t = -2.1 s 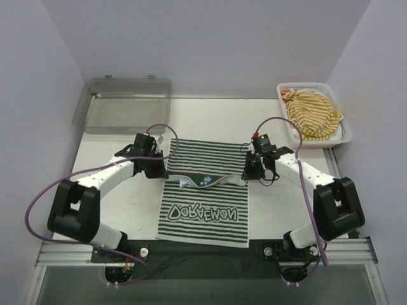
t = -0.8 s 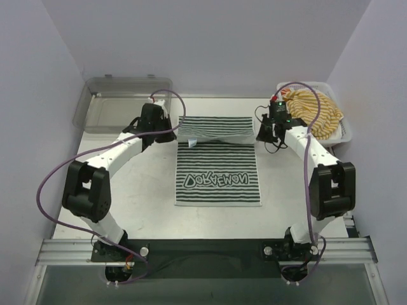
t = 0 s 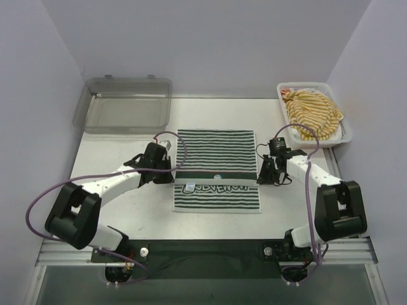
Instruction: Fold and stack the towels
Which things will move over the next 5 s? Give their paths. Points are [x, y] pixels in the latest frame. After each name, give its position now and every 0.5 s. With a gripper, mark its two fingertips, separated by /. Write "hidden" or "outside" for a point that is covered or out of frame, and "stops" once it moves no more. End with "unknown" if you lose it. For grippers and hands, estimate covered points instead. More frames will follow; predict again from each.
green and white striped towel: [217, 172] [217, 172] [217, 175] [217, 179] [218, 177] [218, 169] [217, 160] [217, 162] [216, 165] [213, 169] [212, 170]
robot's left gripper: [172, 180]/[172, 180] [172, 180]/[172, 180] [169, 167]/[169, 167] [172, 196]/[172, 196] [173, 198]/[173, 198] [172, 177]/[172, 177] [172, 165]/[172, 165] [169, 155]/[169, 155] [170, 178]/[170, 178] [168, 188]/[170, 188] [158, 187]/[175, 184]
robot's right gripper: [259, 182]/[259, 182] [259, 182]/[259, 182] [265, 166]/[265, 166] [261, 195]/[261, 195] [260, 198]/[260, 198] [257, 183]/[257, 183] [260, 169]/[260, 169] [264, 160]/[264, 160] [260, 179]/[261, 179] [259, 189]/[263, 191] [253, 185]/[262, 186]

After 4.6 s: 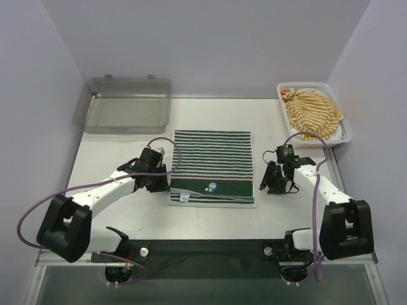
robot's left gripper: [164, 190]/[170, 189] [157, 192]/[173, 188] [161, 194]/[174, 186] [164, 192]/[175, 185] [167, 191]/[173, 188] [167, 194]/[171, 191] [169, 193]/[170, 193] [169, 194]/[171, 193] [169, 194]/[171, 194] [171, 180]/[173, 179] [168, 171]/[169, 170]
robot's right gripper: [260, 189]/[266, 191] [253, 187]/[262, 188] [250, 193]/[257, 198] [248, 192]/[254, 196] [248, 193]/[254, 197] [248, 195]/[254, 199] [248, 195]/[251, 198] [247, 189]/[250, 192] [248, 195]/[250, 196] [253, 181]/[254, 182] [256, 174]/[256, 174]

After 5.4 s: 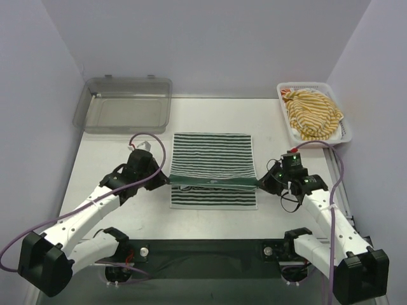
green and white striped towel: [213, 172] [213, 173] [212, 173] [213, 174] [213, 178] [213, 178] [213, 172] [212, 162] [212, 161] [212, 163] [213, 165]
robot's left gripper: [167, 180]/[168, 180] [168, 199]/[169, 199] [170, 202]/[171, 201] [169, 188]/[171, 188] [168, 190]/[170, 190] [170, 207]/[172, 206] [175, 201]/[177, 200] [169, 183]/[171, 182] [170, 172]/[171, 171] [167, 158]/[168, 158] [171, 194]/[172, 193]
robot's right gripper: [256, 184]/[256, 184] [254, 199]/[254, 200] [253, 203]/[253, 203] [254, 186]/[255, 186] [258, 186]/[258, 187] [256, 202]/[256, 203] [250, 200]/[250, 200] [250, 188]/[250, 188] [251, 175]/[252, 175] [258, 164]/[258, 164] [255, 194]/[255, 194]

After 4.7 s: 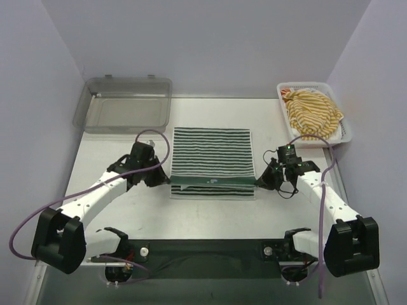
green and white striped towel: [212, 165] [213, 165] [213, 165] [213, 165] [212, 169] [203, 184] [204, 185] [208, 189] stops
robot's left gripper: [167, 181]/[169, 181] [171, 196]/[173, 195] [162, 197]/[176, 192] [174, 189]/[179, 188] [170, 200]/[173, 199] [153, 188]/[172, 184] [166, 158]/[179, 155] [165, 181]/[176, 175] [160, 146]/[176, 143] [162, 154]/[175, 153] [167, 150]/[174, 149]
robot's right gripper: [256, 184]/[256, 184] [255, 194]/[256, 195] [255, 190]/[262, 194] [253, 192]/[254, 192] [253, 198]/[254, 199] [255, 177]/[261, 179] [237, 144]/[240, 146] [238, 148]/[242, 149] [243, 137]/[251, 139] [246, 141]/[254, 142] [246, 147]/[254, 148]

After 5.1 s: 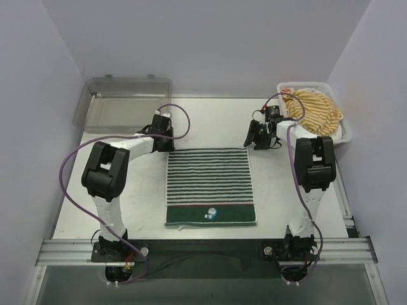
green and white striped towel: [210, 188] [209, 187] [209, 187] [211, 185] [214, 176] [215, 167] [215, 177] [216, 184] [216, 188] [212, 176] [212, 175]
robot's left gripper: [168, 149]/[173, 149] [170, 148]/[173, 148] [171, 148]/[173, 148] [171, 147]/[172, 147] [171, 132]/[172, 132] [170, 132]/[171, 132] [169, 154]/[170, 154] [173, 193]/[174, 193] [173, 203]/[174, 202] [168, 181]/[169, 181] [166, 174]/[167, 174]
robot's right gripper: [245, 146]/[253, 148] [242, 147]/[248, 148] [243, 148]/[244, 148] [247, 144]/[247, 144] [252, 129]/[252, 129] [253, 128]/[253, 128] [257, 146]/[257, 146] [260, 178]/[260, 178] [258, 191]/[258, 191] [253, 184]/[253, 184] [255, 175]/[255, 175]

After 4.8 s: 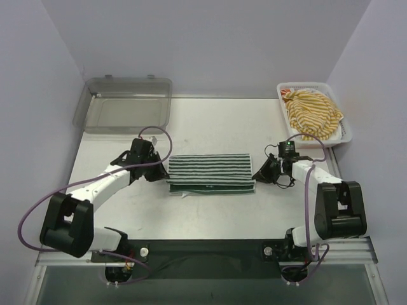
green and white striped towel: [212, 175] [211, 176] [211, 181] [212, 182] [212, 183] [213, 184] [215, 186] stops
robot's left gripper: [167, 177]/[168, 176] [165, 173]/[166, 173] [165, 198]/[171, 196] [159, 184]/[177, 179] [167, 198]/[179, 195] [168, 167]/[182, 163] [172, 174]/[184, 170] [153, 165]/[171, 157] [123, 180]/[142, 170] stops
robot's right gripper: [254, 179]/[254, 179] [257, 169]/[257, 169] [256, 187]/[260, 190] [251, 164]/[258, 166] [253, 192]/[255, 194] [250, 155]/[252, 156] [244, 161]/[246, 162] [234, 145]/[249, 148] [185, 194]/[199, 181] [174, 208]/[184, 192] [176, 214]/[184, 200]

